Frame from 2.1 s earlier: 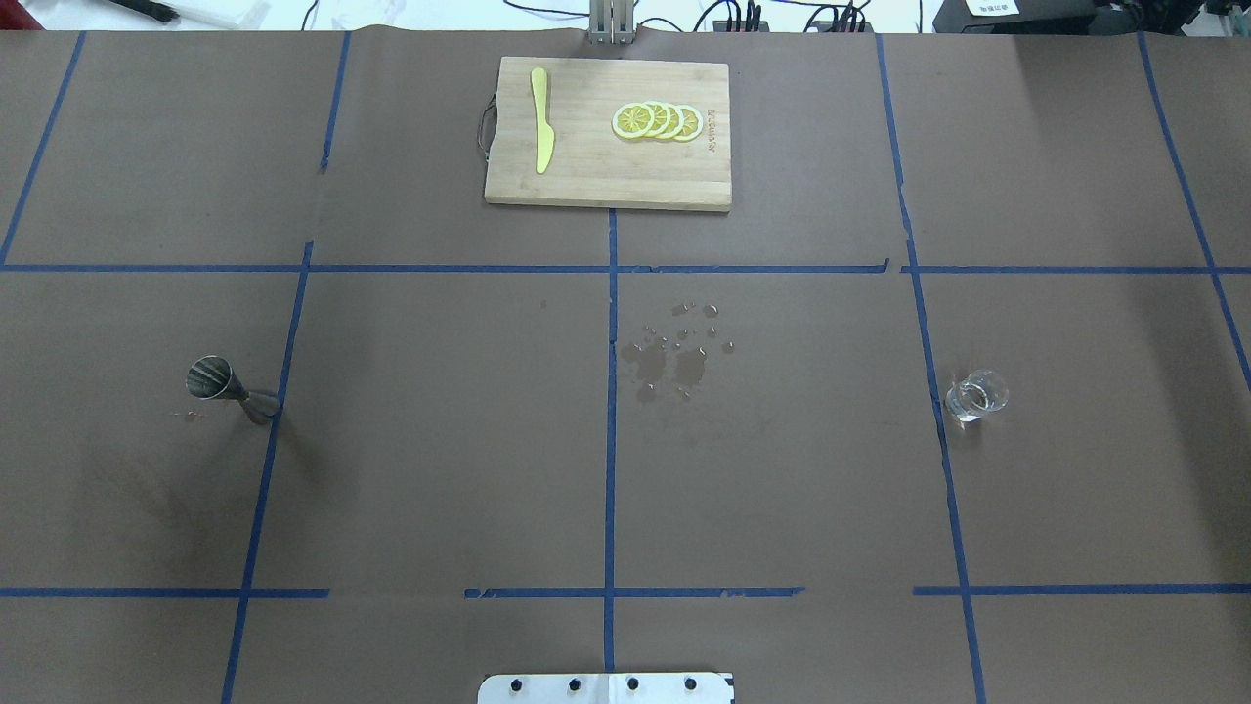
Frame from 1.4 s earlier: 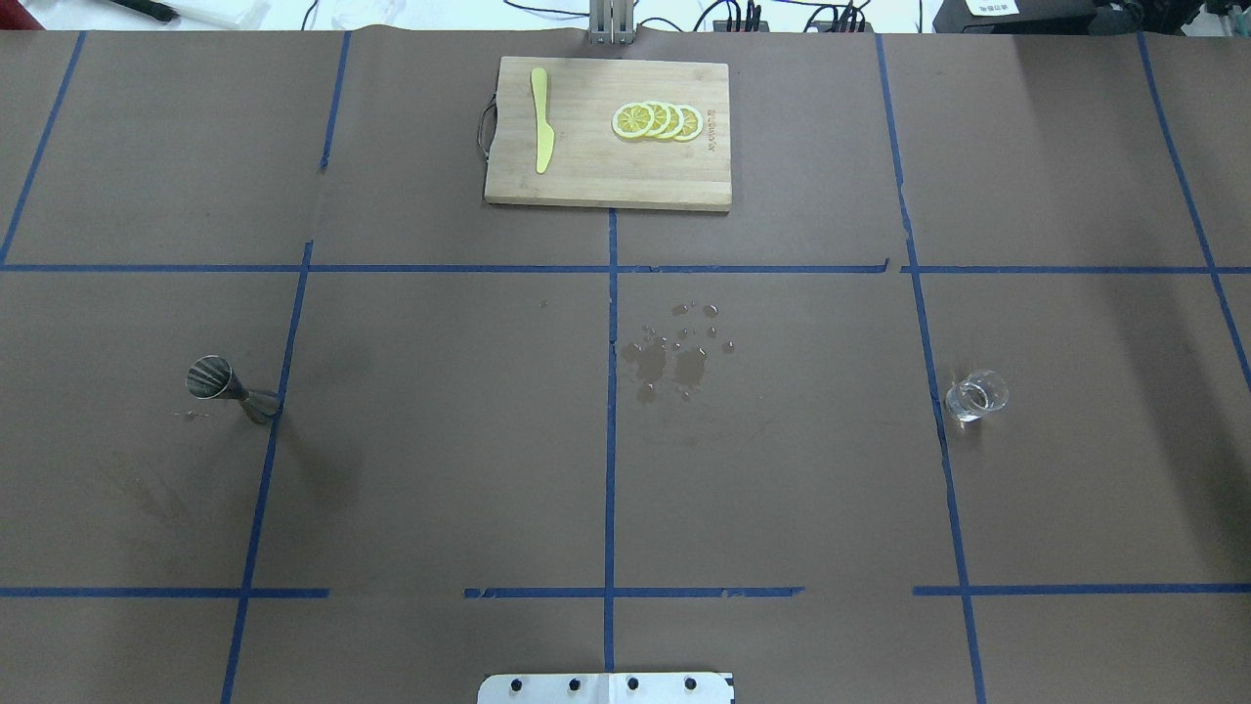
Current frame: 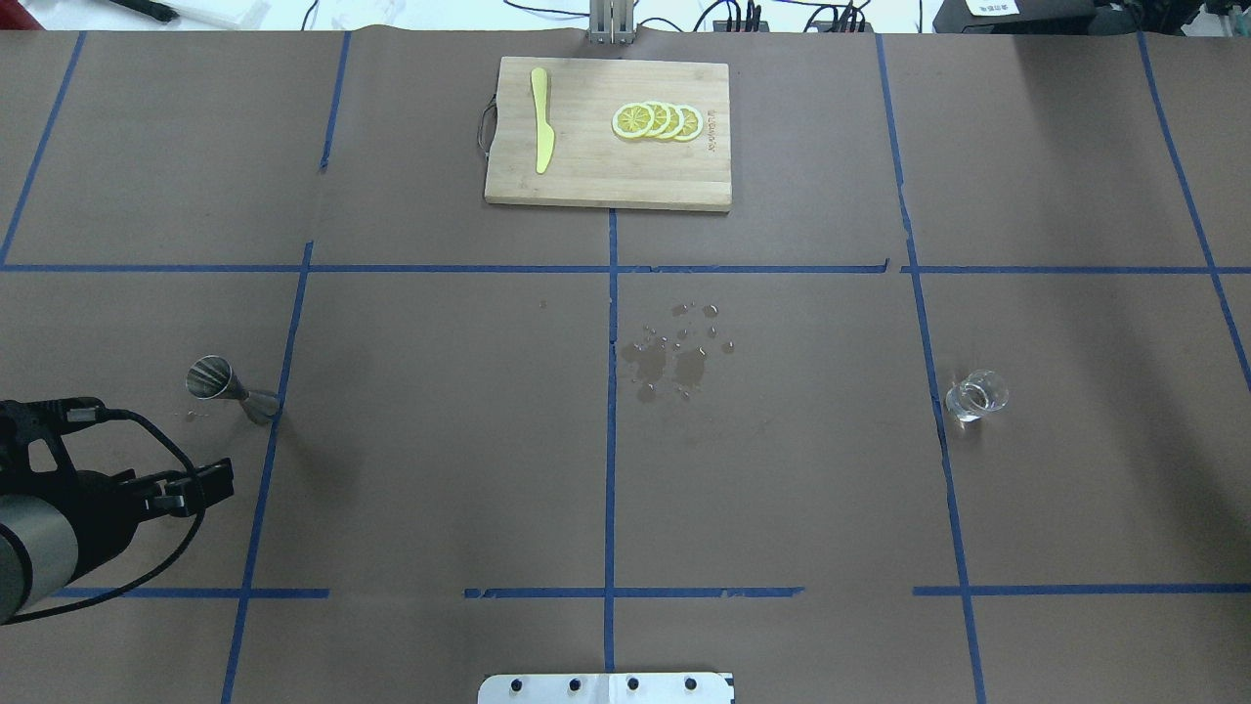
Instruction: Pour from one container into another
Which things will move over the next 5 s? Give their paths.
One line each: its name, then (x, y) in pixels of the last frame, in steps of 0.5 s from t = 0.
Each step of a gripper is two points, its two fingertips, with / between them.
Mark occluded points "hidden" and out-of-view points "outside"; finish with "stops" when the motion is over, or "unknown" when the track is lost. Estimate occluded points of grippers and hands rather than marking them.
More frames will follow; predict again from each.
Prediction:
steel jigger: (233, 391) (233, 391) (233, 391) (233, 391) (233, 391) (233, 391) (231, 386) (230, 379) (229, 371) (235, 342) (257, 330)
robot's left gripper: (139, 475)/(227, 466) (188, 459)/(271, 446) (202, 428)/(282, 414) (208, 417)/(279, 401) (210, 397)/(273, 381) (202, 381)/(262, 366) (208, 382)/(263, 367) (224, 374)/(253, 366) (238, 360)/(255, 355) (244, 331)/(261, 327) (276, 318)/(294, 318)
robot's right gripper: outside outside (1171, 289)/outside (1113, 324)/(1193, 341) (1083, 357)/(1166, 372) (1058, 388)/(1142, 404) (1047, 424)/(1134, 440) (1052, 432)/(1140, 449) (1045, 442)/(1132, 458) (1015, 459)/(1101, 473) (999, 435)/(1078, 443)

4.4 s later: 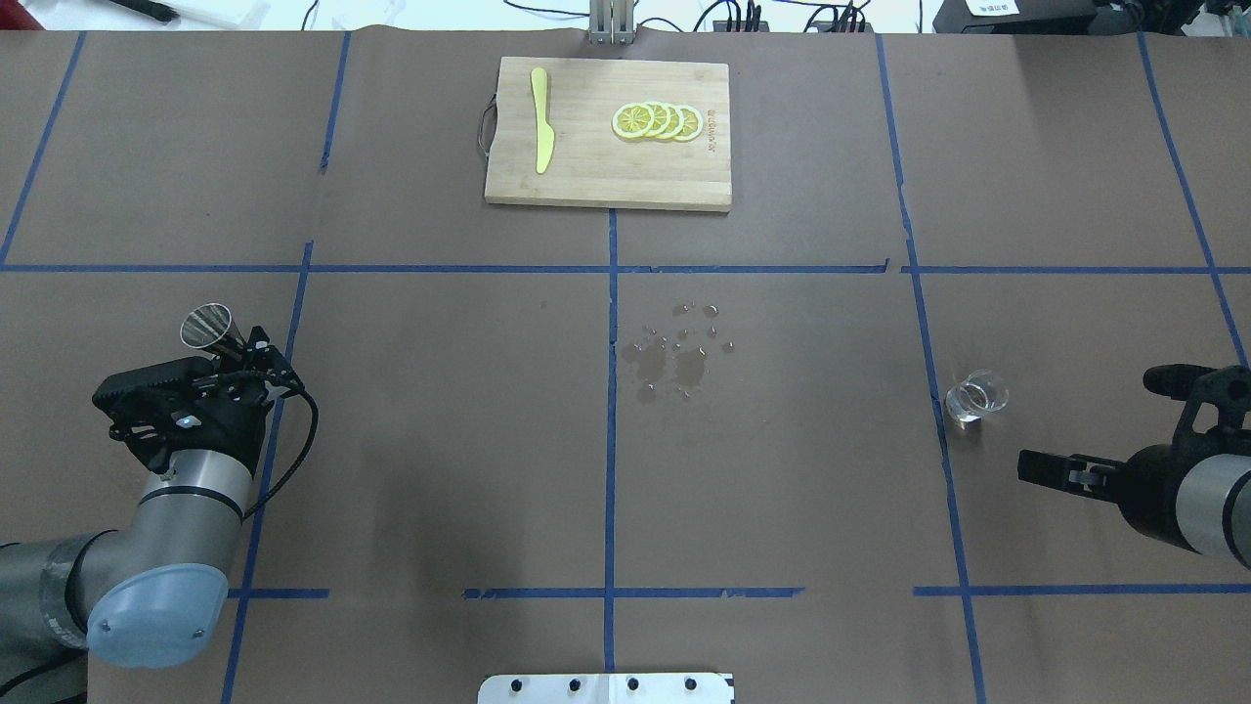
steel jigger: (231, 344) (254, 332) (268, 329) (277, 328) (275, 325) (274, 323) (274, 323) (275, 324) (276, 325) (276, 325) (287, 325)
robot's left gripper: (243, 336)/(261, 332) (271, 319)/(289, 318) (293, 314)/(310, 316) (298, 316)/(315, 319) (295, 313)/(312, 315) (293, 311)/(310, 314) (292, 311)/(308, 313) (292, 311)/(309, 313) (293, 312)/(309, 314) (294, 312)/(310, 314) (306, 311)/(323, 314)
robot's right gripper: (1020, 459)/(1106, 473) (1001, 439)/(1082, 449) (990, 431)/(1066, 430) (957, 415)/(1032, 409) (941, 405)/(1015, 399) (948, 404)/(1021, 397) (939, 403)/(1011, 395) (938, 399)/(1008, 390) (933, 386)/(992, 379) stops

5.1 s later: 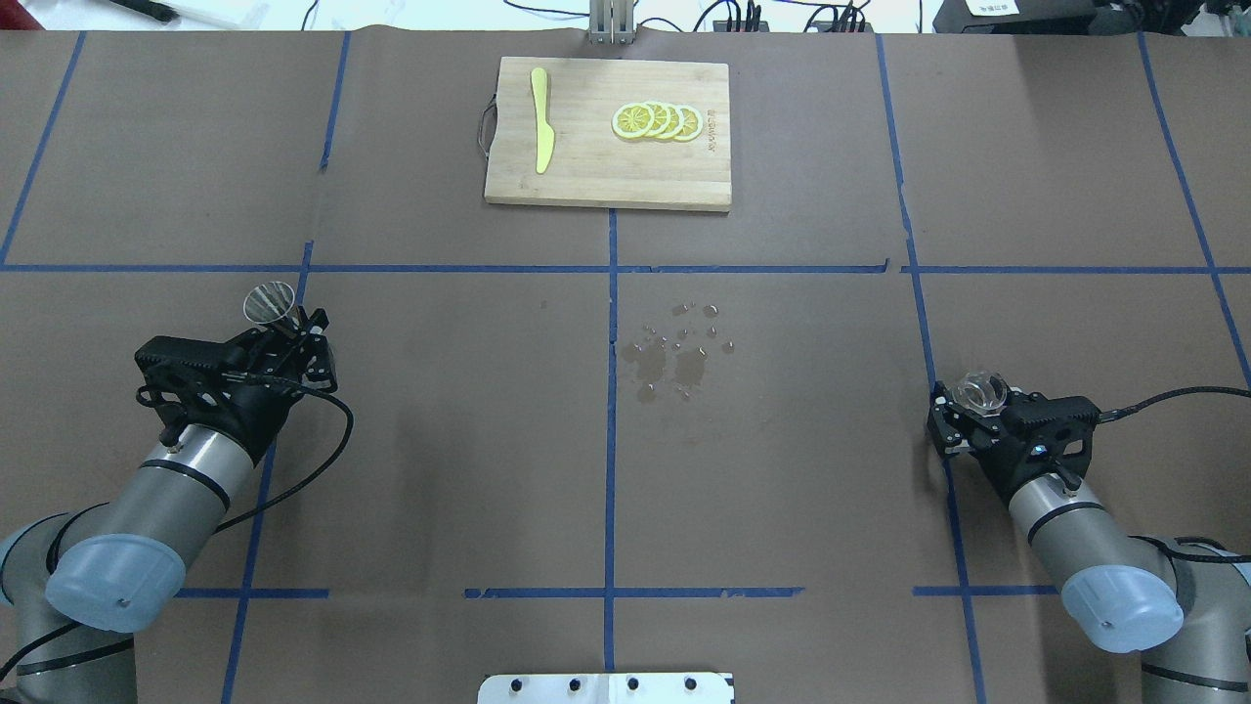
steel jigger: (289, 325) (289, 324) (289, 323) (289, 323) (341, 319) (456, 321) (525, 334) (568, 339) (612, 350) (642, 351) (660, 351)
small clear glass cup: (975, 397) (975, 394) (975, 392) (975, 389) (972, 362) (962, 313) (879, 271) (789, 242) (747, 250) (737, 257) hidden
robot's left gripper: (307, 311)/(324, 313) (307, 311)/(323, 313) (307, 311)/(323, 313) (308, 310)/(324, 312) (350, 306)/(367, 309) (468, 305)/(485, 309) (539, 323)/(555, 327) (575, 332)/(591, 338) (618, 351)/(633, 359) (652, 355)/(666, 364) (664, 354)/(678, 363)
robot's right gripper: (933, 383)/(986, 376) (932, 381)/(980, 373) (933, 377)/(976, 370) (934, 370)/(971, 364) (929, 346)/(967, 338) (916, 306)/(955, 290) (835, 266)/(874, 245) (745, 243)/(786, 218) (713, 252)/(753, 224) (704, 260)/(743, 230) (705, 268)/(740, 233)

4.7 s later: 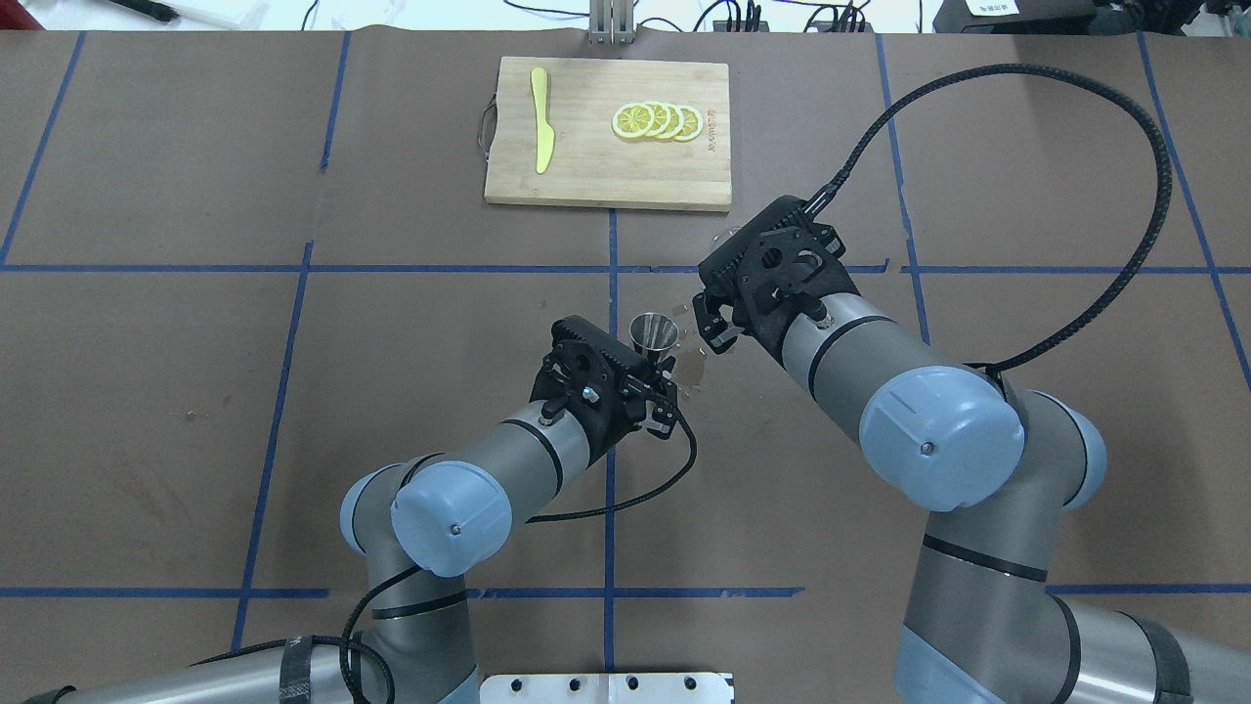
small clear glass cup: (733, 260) hidden hidden hidden hidden (711, 286) (708, 287) (706, 288) (702, 287) (695, 279) (691, 277)
robot's right gripper: (703, 264)/(741, 232) (705, 269)/(739, 234) (696, 270)/(727, 232) (692, 275)/(720, 235) (687, 286)/(712, 245) (686, 290)/(709, 248) (687, 294)/(706, 251) (687, 293)/(703, 250) (690, 286)/(705, 242) (690, 271)/(704, 227) (688, 272)/(703, 228)

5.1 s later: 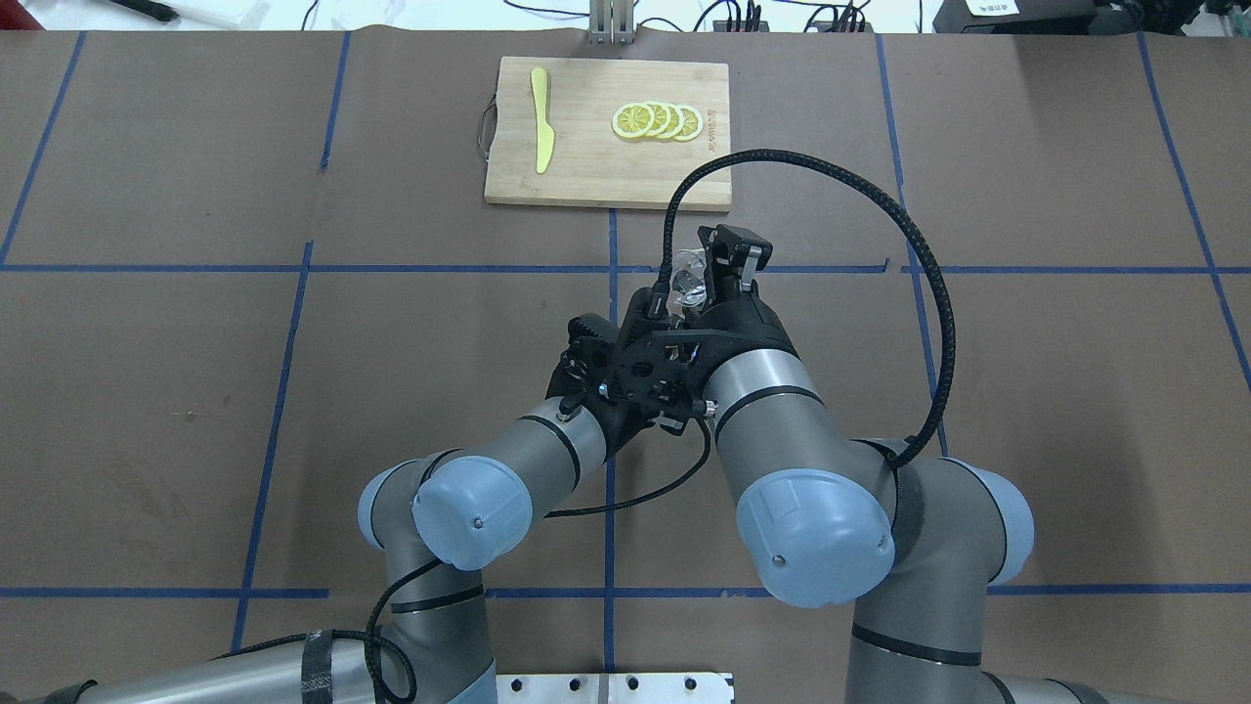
steel jigger: hidden hidden (659, 330) (656, 315) (627, 282) (528, 253) (395, 247) (257, 256) (165, 262) (150, 282) (185, 320)
small clear glass cup: (690, 278) (697, 269) (710, 246) (742, 218) (813, 194) (917, 198) (998, 218) (1053, 241) (1090, 261) (1102, 271) (1095, 275)
robot's left gripper: (668, 353)/(682, 362) (668, 350)/(682, 359) (665, 340)/(680, 349) (662, 325)/(676, 333) (650, 286)/(665, 294) (550, 257)/(565, 262) (415, 248)/(431, 252) (277, 254)/(294, 255) (171, 239)/(189, 237) (161, 261)/(178, 258) (202, 305)/(218, 304)
robot's right gripper: (685, 273)/(702, 230) (678, 274)/(705, 234) (687, 251)/(719, 213) (714, 212)/(755, 180) (787, 184)/(837, 166) (872, 187)/(922, 178) (958, 211)/(1002, 205) (997, 230)/(1041, 224) (1048, 257)/(1091, 255) (1048, 256)/(1089, 259) (1041, 260)/(1079, 263)

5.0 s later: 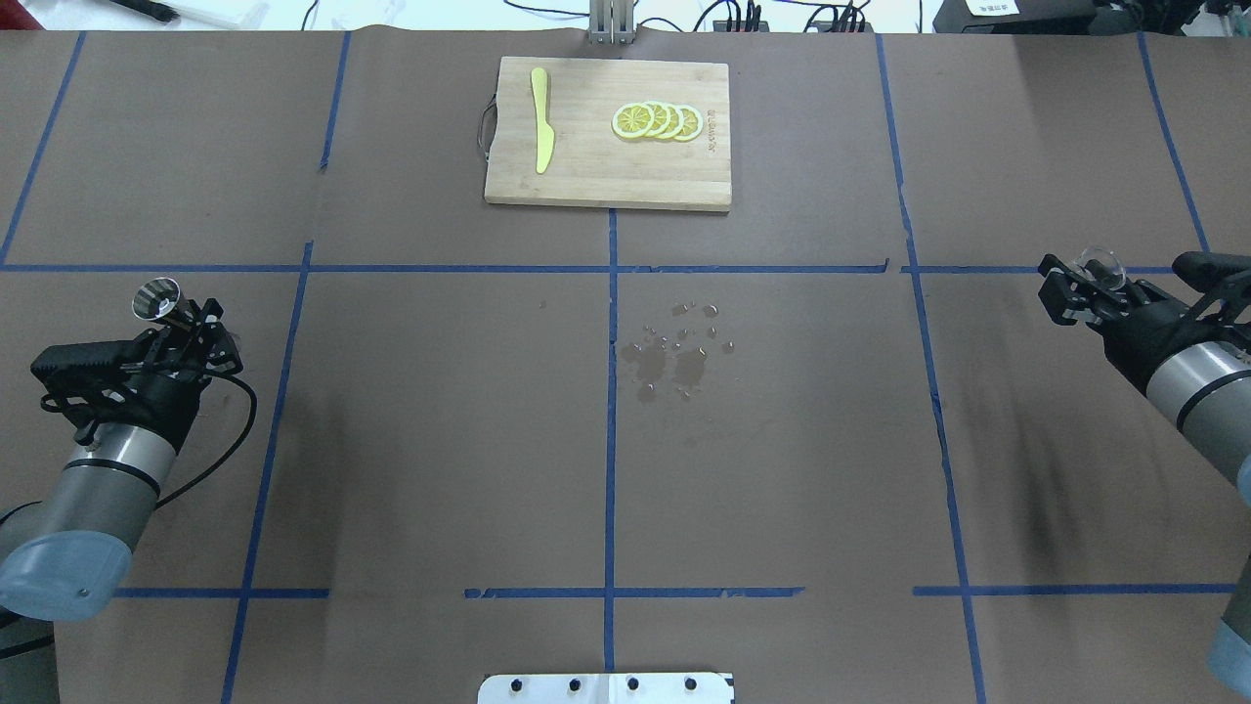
steel jigger: (184, 319) (199, 332) (214, 345) (223, 353) (231, 364) stops
small clear glass cup: (1097, 274) (1080, 289) (1065, 304) (1059, 313) (1057, 320) (1056, 326) (1056, 330) (1056, 334) (1055, 346) (1031, 371) (1017, 379)
robot's left gripper: (200, 303)/(216, 301) (219, 326)/(235, 325) (226, 333)/(242, 332) (236, 338)/(252, 338) (234, 341)/(264, 341) (217, 348)/(288, 352) (199, 375)/(273, 388) (177, 410)/(249, 430) (150, 424)/(221, 448) (123, 422)/(194, 449) (114, 419)/(186, 447)
robot's right gripper: (1042, 259)/(1080, 263) (1025, 274)/(1061, 278) (1012, 287)/(1047, 290) (1008, 297)/(1044, 300) (1007, 302)/(1044, 304) (1005, 307)/(1041, 309) (1004, 313)/(1040, 315) (1005, 315)/(1042, 317) (1006, 329)/(1042, 330) (985, 357)/(1020, 355) (967, 364)/(1003, 361)

